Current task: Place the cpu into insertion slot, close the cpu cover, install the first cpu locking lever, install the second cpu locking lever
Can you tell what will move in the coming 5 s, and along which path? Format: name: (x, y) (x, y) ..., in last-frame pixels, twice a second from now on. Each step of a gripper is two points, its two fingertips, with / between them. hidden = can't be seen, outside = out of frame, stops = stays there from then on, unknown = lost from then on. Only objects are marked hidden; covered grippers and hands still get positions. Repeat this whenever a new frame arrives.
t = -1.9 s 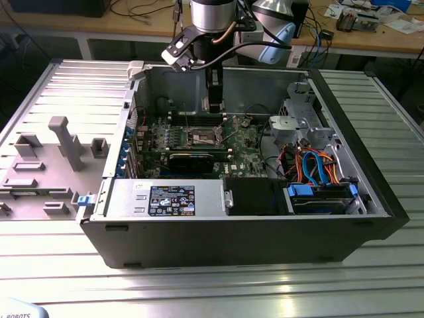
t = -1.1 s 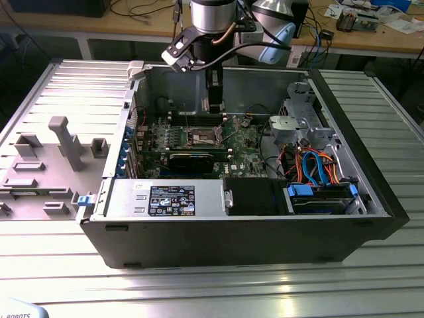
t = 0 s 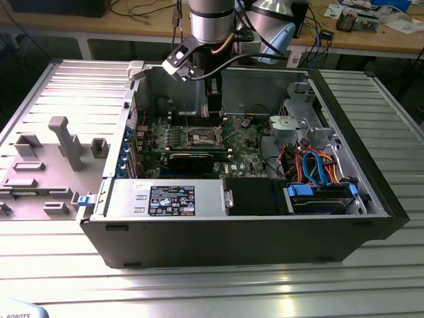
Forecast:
square silver CPU chip: (213, 111) (209, 118) (208, 119) (208, 121) (207, 122) (207, 122) (207, 122) (207, 124) (205, 129) (205, 130) (204, 132)
gripper: (214, 118)/(212, 106) (210, 124)/(209, 111) (209, 126)/(208, 113) (209, 128)/(207, 115) (209, 128)/(207, 116) (209, 128)/(207, 116) (209, 128)/(207, 116) (208, 130)/(207, 118) (207, 134)/(206, 122) (206, 138)/(205, 126) (205, 139)/(204, 127)

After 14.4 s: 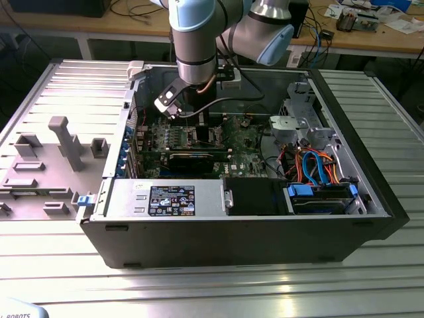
gripper: (204, 144)/(203, 130) (204, 145)/(203, 129) (204, 145)/(203, 127) (203, 142)/(202, 124) (203, 140)/(202, 127) (201, 135)/(201, 131) (201, 133)/(201, 133) (201, 133)/(201, 133) (201, 133)/(201, 133) (201, 133)/(201, 133) (201, 122)/(201, 122)

